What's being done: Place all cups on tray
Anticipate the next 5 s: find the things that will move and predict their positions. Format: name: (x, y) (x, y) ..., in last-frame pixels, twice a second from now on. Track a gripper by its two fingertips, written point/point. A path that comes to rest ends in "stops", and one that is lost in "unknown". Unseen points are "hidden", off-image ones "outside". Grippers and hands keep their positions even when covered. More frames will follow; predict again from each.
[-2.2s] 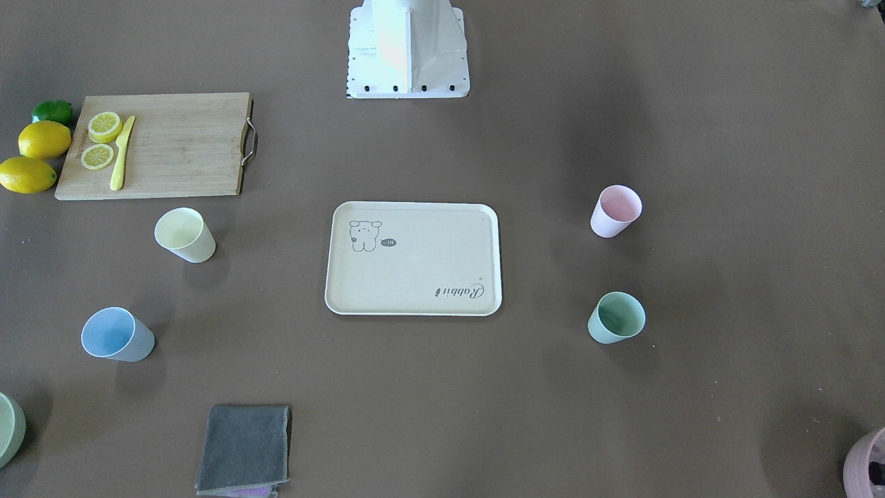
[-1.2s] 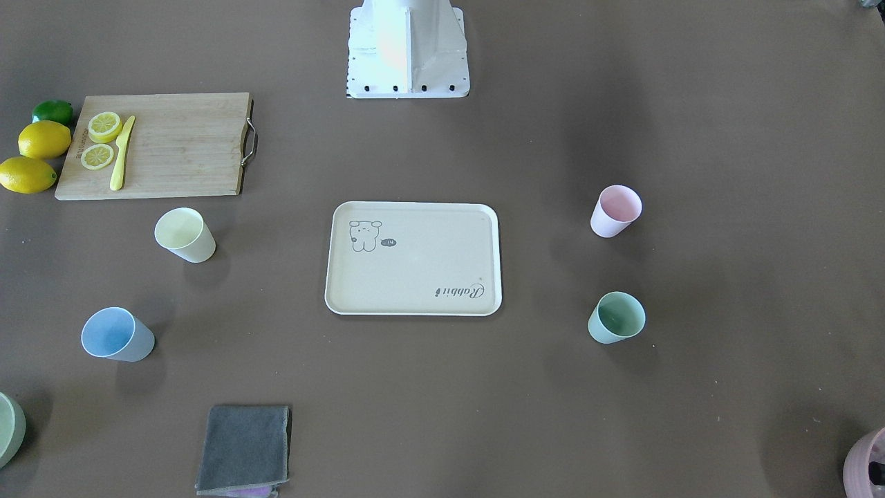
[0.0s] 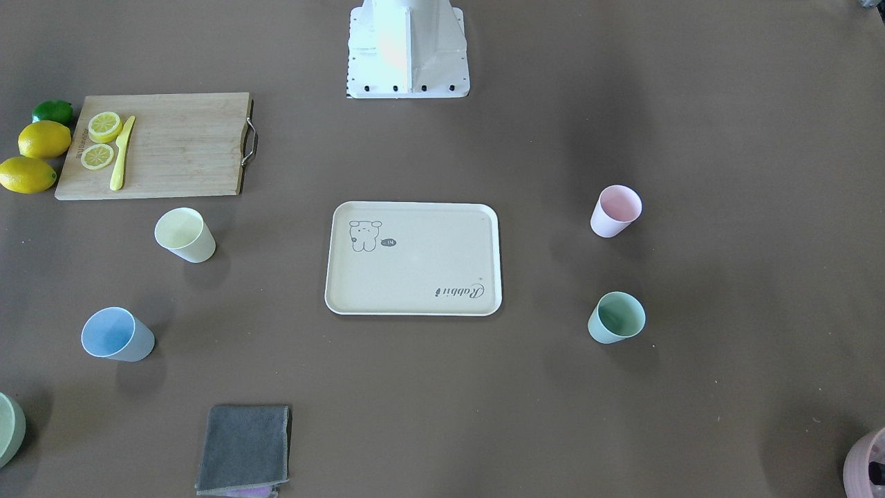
cream cup: (185, 235) (185, 235) (185, 235) (186, 235) (192, 233) (198, 231) (247, 222) (306, 211) (327, 207) (339, 207) (349, 211)
pink cup: (615, 210) (615, 210) (615, 210) (615, 210) (615, 210) (615, 210) (615, 210) (615, 210) (615, 210) (600, 210) (557, 209)
robot's left gripper: outside outside outside outside/(872, 142) outside/(854, 147) (828, 156)/(785, 158) (741, 167)/(702, 171) (678, 188)/(642, 192) (655, 202)/(622, 206) (644, 209)/(620, 212) (601, 205)/(600, 205)
robot's right gripper: outside (35, 200)/outside (145, 218)/(95, 225) (172, 237)/(125, 243) (177, 240)/(141, 244) (176, 237)/(174, 237) (233, 224)/(231, 224) (291, 213)/(289, 213) (317, 209)/(315, 209) (324, 209)/(322, 209) (332, 211)/(330, 211)

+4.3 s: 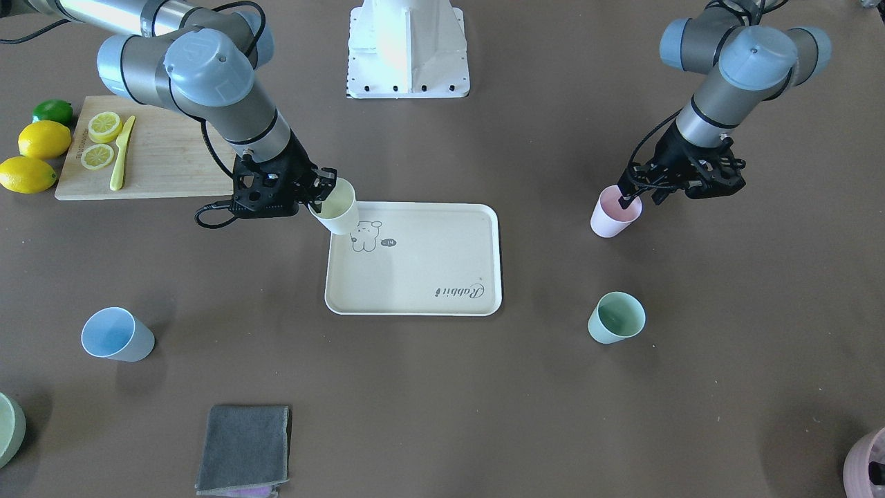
cream cup: (335, 206) (345, 210) (356, 213) stops
pink cup: (615, 210) (573, 210) (530, 209) (488, 213) (474, 218) (467, 223) stops
blue cup: (118, 335) (118, 335) (118, 335) (118, 335) (118, 335) (118, 335) (118, 335) (118, 335) (157, 326) (206, 315) (256, 299)
robot's left gripper: (650, 208)/(620, 212) (620, 209)/(617, 209) (557, 205)/(556, 205) (505, 211)/(504, 212) (490, 216)/(488, 216) (483, 222)/(482, 223) (494, 224)/(474, 228) (549, 240)/(502, 251) (594, 251)/(544, 262) (680, 264)/(626, 270) (704, 296)/(652, 302)
robot's right gripper: (322, 208)/(320, 209) (327, 210)/(325, 210) (340, 213)/(338, 213) (350, 217)/(325, 218) (286, 240)/(233, 243) (192, 273)/(132, 279) (123, 304)/(60, 311) (110, 324)/(50, 329) (110, 328)/(61, 330) (151, 325)/(147, 325) (271, 291)/(269, 290)

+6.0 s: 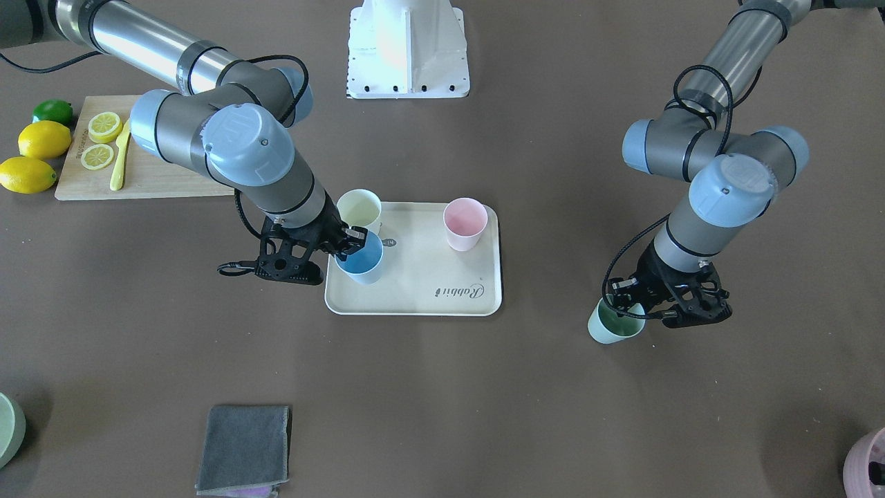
green cup: (617, 317) (594, 312) (531, 294) (468, 275) (458, 273) stops
robot's left gripper: (646, 311)/(616, 315) (598, 312)/(596, 312) (520, 288)/(519, 288) (478, 273)/(476, 273) (496, 267)/(463, 274) (627, 240)/(573, 246) (847, 213)/(784, 210) outside outside stops
robot's right gripper: (343, 255)/(341, 255) (347, 254)/(345, 253) (357, 258)/(321, 254) (322, 260)/(270, 256) (292, 259)/(239, 255) (197, 258)/(137, 258) (47, 246)/outside outside outside outside outside

